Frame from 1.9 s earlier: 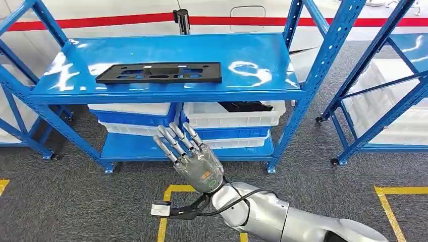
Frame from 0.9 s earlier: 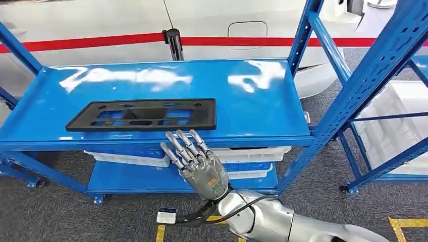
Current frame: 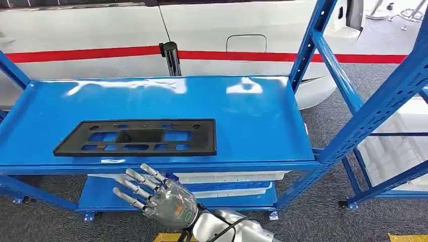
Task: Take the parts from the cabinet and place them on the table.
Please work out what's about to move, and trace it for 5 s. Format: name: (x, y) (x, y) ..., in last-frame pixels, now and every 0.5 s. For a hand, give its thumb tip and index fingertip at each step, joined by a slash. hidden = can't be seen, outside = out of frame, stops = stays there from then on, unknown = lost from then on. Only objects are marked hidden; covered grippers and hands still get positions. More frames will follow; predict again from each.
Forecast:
black license plate holder: (138, 137) (138, 137) (138, 137) (139, 137) (142, 138) (142, 140) (144, 110) (223, 43) (333, 45) (344, 70) (342, 80)
five-fingered robot hand: (148, 210)/(114, 191) (139, 205)/(104, 186) (159, 175)/(133, 153) (186, 144)/(172, 119) (207, 135)/(201, 113) (209, 135)/(208, 125) (217, 131)/(217, 117) (241, 113)/(246, 101) (254, 109)/(269, 107) (254, 126)/(270, 121) (254, 135)/(270, 131)

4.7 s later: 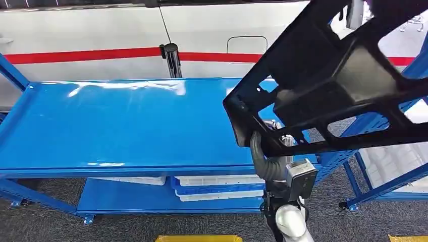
black license plate holder: (348, 74) (338, 84) (327, 73) (317, 63) (305, 61) (300, 55) (294, 66) (289, 57) (283, 62) (278, 67) (254, 77)
five-fingered robot hand: (256, 132)/(270, 125) (253, 137)/(270, 135) (252, 138)/(271, 135) (252, 139)/(272, 135) (249, 138)/(269, 134) (246, 138)/(268, 132) (248, 141)/(269, 136) (242, 138)/(263, 132) (238, 140)/(257, 134) (233, 141)/(251, 135) (225, 148)/(243, 140)

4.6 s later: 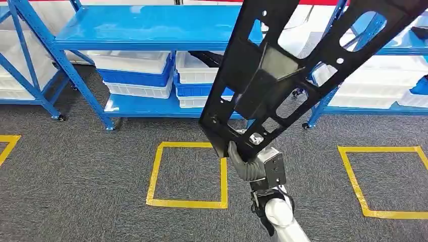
black license plate holder: (277, 68) (248, 79) (220, 90) (210, 102) (204, 113) (199, 125) (152, 144) (129, 139) (145, 125) (158, 126) (171, 127)
five-fingered robot hand: (232, 142)/(250, 135) (224, 150)/(241, 141) (215, 158)/(232, 147) (207, 167)/(225, 156) (200, 177)/(218, 166) (192, 187)/(211, 176) (174, 195)/(187, 179) (162, 197)/(172, 180) (169, 197)/(180, 182) (176, 200)/(188, 185) (181, 203)/(193, 188)

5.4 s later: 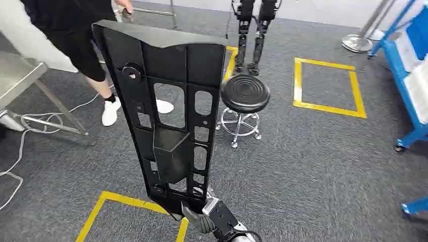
black license plate holder: (171, 131) (184, 117) (181, 118) (178, 119) (175, 120) (175, 119) (174, 118) (160, 133) (127, 171) (118, 151) (110, 158)
five-fingered robot hand: (183, 204)/(196, 189) (183, 199)/(198, 185) (183, 197)/(198, 183) (184, 196)/(197, 182) (184, 194)/(197, 181) (183, 192)/(196, 179) (181, 191)/(195, 178) (178, 191)/(190, 177) (171, 193)/(180, 177) (162, 185)/(177, 172) (159, 182)/(175, 170)

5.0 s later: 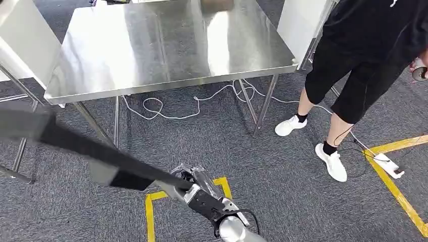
black license plate holder: (110, 158) (110, 142) (104, 163) (94, 171) (84, 179) (76, 179) (68, 179) (63, 179) (65, 179) (63, 181) (119, 136)
five-fingered robot hand: (159, 182)/(175, 170) (153, 178)/(175, 168) (161, 186)/(173, 171) (163, 189)/(171, 173) (165, 192)/(169, 175) (160, 171)/(159, 155) (155, 151)/(150, 135) (150, 145)/(144, 129) (151, 144)/(145, 130) (150, 144)/(142, 130) (183, 119)/(177, 105)

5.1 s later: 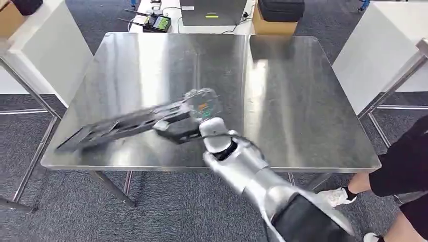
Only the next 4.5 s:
black license plate holder: (132, 124) (179, 93) (186, 92) (182, 93) (182, 95) (186, 98) (191, 100) stops
five-fingered robot hand: (191, 112)/(186, 98) (231, 96)/(228, 84) (239, 96)/(236, 84) (235, 96)/(233, 77) (236, 91)/(234, 67) (242, 81)/(236, 58) (249, 71)/(238, 48) (260, 92)/(228, 59) (261, 127)/(206, 85) (243, 151)/(179, 113)

